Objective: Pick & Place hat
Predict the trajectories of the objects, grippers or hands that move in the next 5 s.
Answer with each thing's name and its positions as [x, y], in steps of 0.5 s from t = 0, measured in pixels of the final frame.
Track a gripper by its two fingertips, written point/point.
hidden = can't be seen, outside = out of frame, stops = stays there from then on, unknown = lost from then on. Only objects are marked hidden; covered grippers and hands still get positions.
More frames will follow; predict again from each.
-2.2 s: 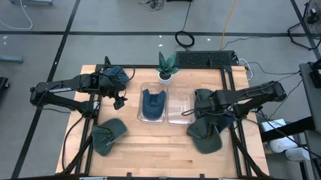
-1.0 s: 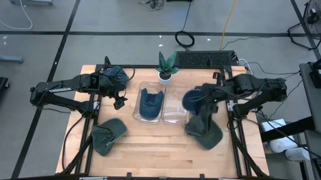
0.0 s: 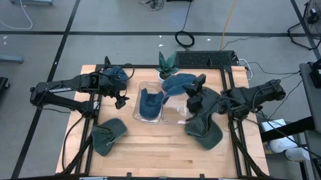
blue baseball cap: [179, 87] [173, 91] [168, 96] [162, 100] [164, 103] [164, 111] [162, 114] [162, 114] [162, 114] [161, 114] [152, 106]
robot's left gripper: [125, 89]/[128, 98] [126, 89]/[129, 98] [126, 89]/[129, 98] [132, 91]/[134, 100] [136, 90]/[137, 100] [141, 86]/[140, 97] [147, 93]/[145, 103] [152, 101]/[149, 112] [152, 108]/[150, 111] [151, 108]/[151, 109] [144, 99]/[144, 99]
robot's right gripper: [182, 86]/[182, 86] [178, 91]/[178, 91] [174, 98]/[174, 98] [171, 105]/[171, 105] [171, 107]/[171, 107] [171, 117]/[171, 117] [172, 119]/[172, 119] [172, 119]/[172, 119] [172, 119]/[172, 119] [172, 117]/[172, 117] [172, 113]/[174, 110]

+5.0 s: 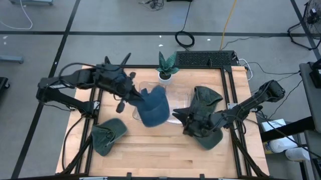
blue baseball cap: [152, 106] [142, 98] [144, 96] [148, 97] [152, 98] [152, 99] [152, 101] stops
robot's left gripper: [144, 99]/[144, 99] [135, 91]/[135, 91] [136, 89]/[136, 89] [144, 89]/[144, 89] [148, 93]/[148, 93] [148, 100]/[148, 100] [150, 104]/[150, 104] [152, 98]/[151, 99] [149, 91]/[148, 99] [126, 77]/[129, 82] [127, 80]/[127, 80]
robot's right gripper: [172, 113]/[174, 110] [174, 100]/[177, 96] [174, 91]/[177, 88] [183, 76]/[186, 74] [190, 73]/[193, 71] [189, 74]/[192, 72] stops

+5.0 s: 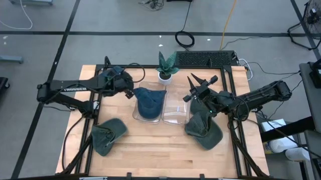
robot's left gripper: [127, 80]/[127, 80] [140, 87]/[140, 87] [146, 94]/[146, 94] [147, 96]/[147, 96] [144, 88]/[144, 88] [139, 80]/[139, 80] [128, 75]/[128, 75] [115, 73]/[115, 73] [111, 77]/[111, 77] [110, 77]/[110, 78] [103, 72]/[108, 74]

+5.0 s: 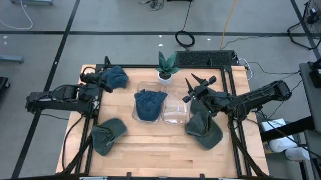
blue baseball cap: [112, 78] [112, 78] [112, 78] [112, 78] [112, 78] [114, 78] [116, 77] [121, 76] [124, 71] [126, 70] [129, 70]
robot's left gripper: [103, 72]/[108, 74] [102, 74]/[111, 78] [103, 76]/[113, 80] [111, 77]/[119, 83] [116, 76]/[122, 82] [119, 80]/[120, 81] [118, 76]/[118, 76] [120, 73]/[120, 73] [121, 69]/[121, 69] [122, 68]/[122, 68] [125, 70]/[125, 70]
robot's right gripper: [186, 78]/[191, 74] [185, 78]/[191, 74] [185, 78]/[191, 74] [185, 79]/[191, 75] [185, 79]/[190, 75] [185, 79]/[190, 75] [185, 79]/[190, 75] [184, 80]/[189, 76] [177, 86]/[182, 80] [176, 87]/[181, 81] [171, 93]/[174, 86]

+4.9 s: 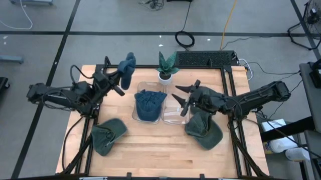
blue baseball cap: [127, 70] [135, 71] [151, 73] [163, 73] [166, 74] [168, 77] [167, 78] [167, 78] [173, 88] [173, 108] [167, 120]
robot's left gripper: [123, 69]/[123, 69] [132, 72]/[132, 72] [147, 72]/[147, 72] [160, 73]/[160, 73] [162, 73]/[162, 73] [164, 76]/[164, 76] [165, 79]/[165, 79] [164, 82]/[166, 85] [154, 83]/[157, 92] [145, 89]/[146, 102] [145, 97]/[143, 112]
robot's right gripper: [172, 93]/[175, 86] [165, 91]/[169, 85] [162, 94]/[165, 88] [163, 93]/[166, 87] [163, 90]/[166, 85] [163, 90]/[165, 85] [164, 88]/[164, 87] [165, 92]/[165, 92] [175, 100]/[175, 100] [180, 117]/[180, 117] [176, 126]/[176, 126]

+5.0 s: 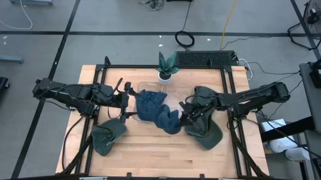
blue baseball cap: [167, 120] [160, 123] [158, 123] [156, 123] [155, 123] [154, 122] [151, 118] [136, 113] [141, 106] [147, 105] [150, 104]
robot's left gripper: [145, 97]/[143, 112] [148, 102]/[145, 116] [154, 114]/[149, 127] [154, 119]/[149, 129] [144, 129]/[144, 131] [140, 128]/[140, 128] [138, 123]/[138, 123] [132, 108]/[132, 108] [136, 99]/[136, 99] [144, 100]/[144, 100] [146, 101]/[146, 101]
robot's right gripper: [176, 126]/[176, 126] [169, 129]/[169, 129] [168, 133]/[168, 133] [167, 131]/[167, 131] [166, 126]/[166, 126] [166, 123]/[166, 123] [165, 121]/[164, 119] [171, 119]/[169, 115] [179, 107]/[178, 102] stops

